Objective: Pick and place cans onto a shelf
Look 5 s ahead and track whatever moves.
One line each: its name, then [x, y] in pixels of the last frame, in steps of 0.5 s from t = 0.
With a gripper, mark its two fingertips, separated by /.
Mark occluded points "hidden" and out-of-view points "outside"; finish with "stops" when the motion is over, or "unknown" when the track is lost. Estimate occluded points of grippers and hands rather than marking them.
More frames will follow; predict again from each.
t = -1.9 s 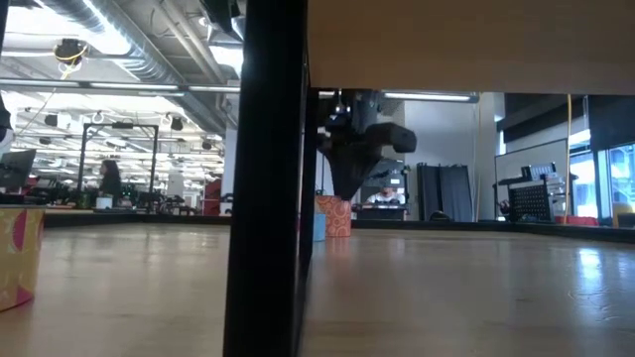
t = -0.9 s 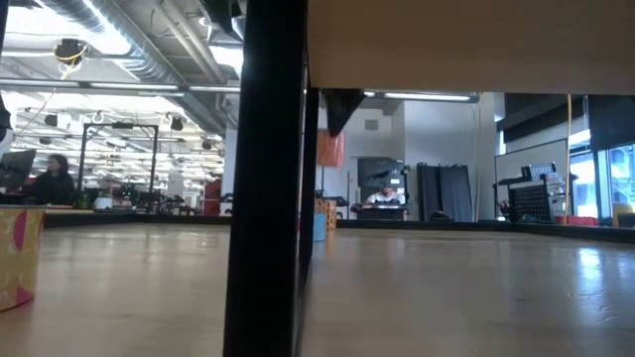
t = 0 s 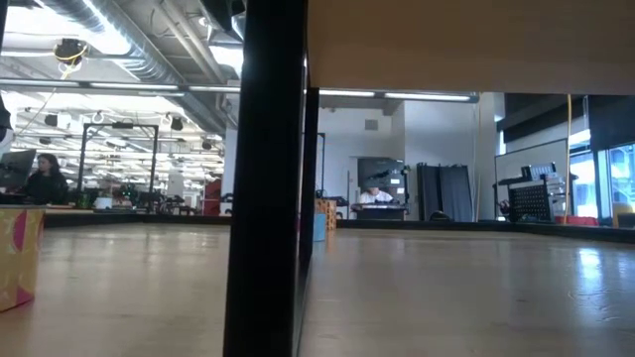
robot's left gripper: [228, 31]/[228, 31] [229, 32]/[229, 32] [238, 38]/[238, 38] [238, 44]/[238, 44] [240, 43]/[240, 43] [239, 43]/[239, 43] [238, 44]/[238, 44] [206, 44]/[206, 44] [200, 96]/[200, 96] [281, 124]/[281, 124] [270, 131]/[270, 131]
robot's right gripper: [379, 7]/[379, 7] outside outside outside outside outside outside outside outside outside [384, 27]/[388, 30]

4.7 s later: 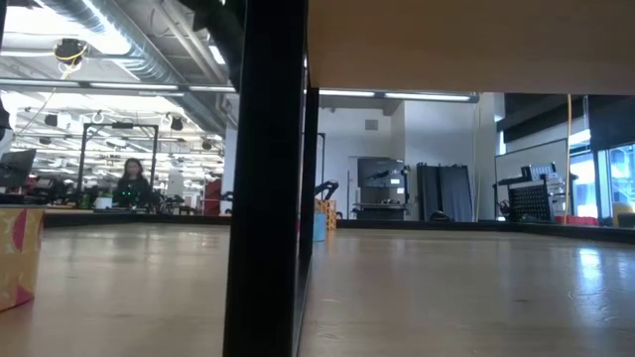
robot's left gripper: [278, 127]/[277, 127] [263, 134]/[264, 134] [254, 137]/[254, 137] [250, 138]/[251, 138] [248, 139]/[248, 139] [237, 141]/[237, 141] [232, 131]/[231, 129] [227, 121]/[226, 119] [232, 114]/[232, 113] [236, 112]/[235, 110] [237, 112]/[236, 110]
robot's right gripper: outside/[398, 0] [370, 55]/[374, 58] [337, 108]/[340, 111] [306, 148]/[308, 147] [297, 158]/[299, 157] [294, 156]/[297, 156] [278, 150]/[279, 151] [284, 161]/[292, 160] [288, 180]/[295, 178] [297, 186]/[303, 184] [306, 191]/[313, 190]

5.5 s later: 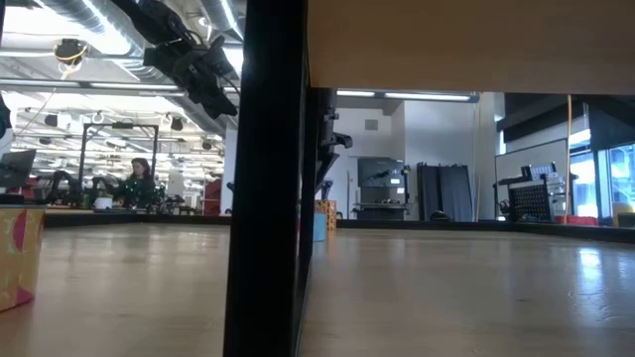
robot's right gripper: [306, 190]/[312, 187] [309, 195]/[315, 193] [310, 196]/[316, 194] [311, 196]/[317, 194] [316, 197]/[317, 197] [310, 196]/[311, 196] [311, 198]/[316, 195] [314, 200]/[318, 198] [306, 203]/[307, 203] [300, 195]/[300, 195] [294, 195]/[296, 195]

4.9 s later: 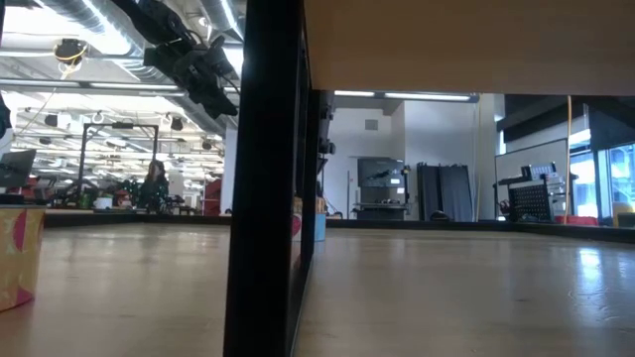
orange spotted can: [312, 212] [314, 212] [315, 213] [320, 198] [332, 161] [366, 96] hidden hidden hidden hidden hidden
robot's left gripper: [237, 112]/[236, 110] [237, 112]/[236, 110] [237, 112]/[236, 110] [236, 114]/[235, 112] [236, 113]/[235, 111] [249, 107]/[247, 105] [267, 64]/[263, 61] [284, 39]/[280, 36] stops
robot's right gripper: [296, 195]/[298, 194] [291, 195]/[294, 194] [299, 204]/[301, 203] [297, 197]/[297, 197] [321, 146]/[321, 146] [358, 79]/[358, 79] [372, 11]/[372, 11] outside outside outside outside

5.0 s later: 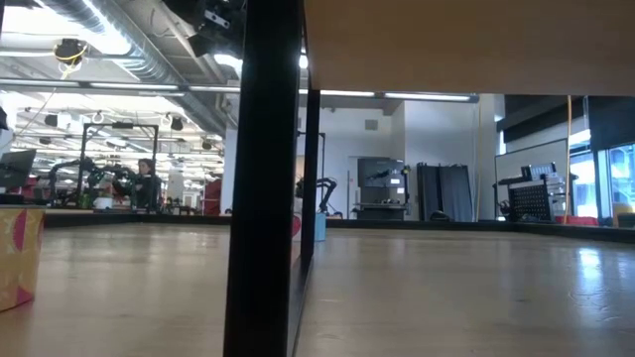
robot's left gripper: [285, 40]/[281, 38] [288, 42]/[284, 40] [289, 44]/[285, 42] [293, 79]/[291, 77] [283, 121]/[279, 119] [199, 123]/[193, 119] [55, 114]/[45, 105] [36, 32]/[22, 19] outside outside outside

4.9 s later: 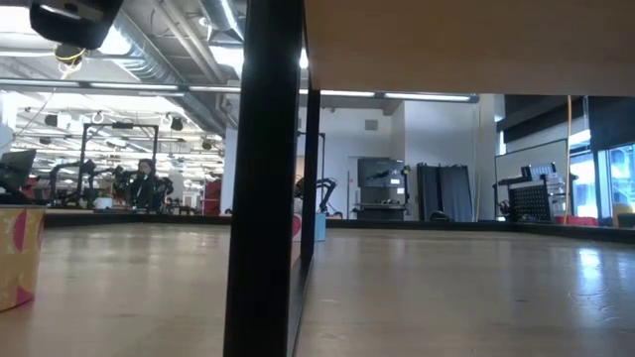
yellow and pink can: [8, 258] [8, 258] [8, 258] [9, 258] [10, 258] [11, 259] [16, 255] [77, 150] [168, 84] [247, 127] [285, 163]
robot's left gripper: outside outside outside outside outside outside outside outside [172, 72]/[172, 72] [256, 107]/[256, 107] [319, 126]/[318, 126]

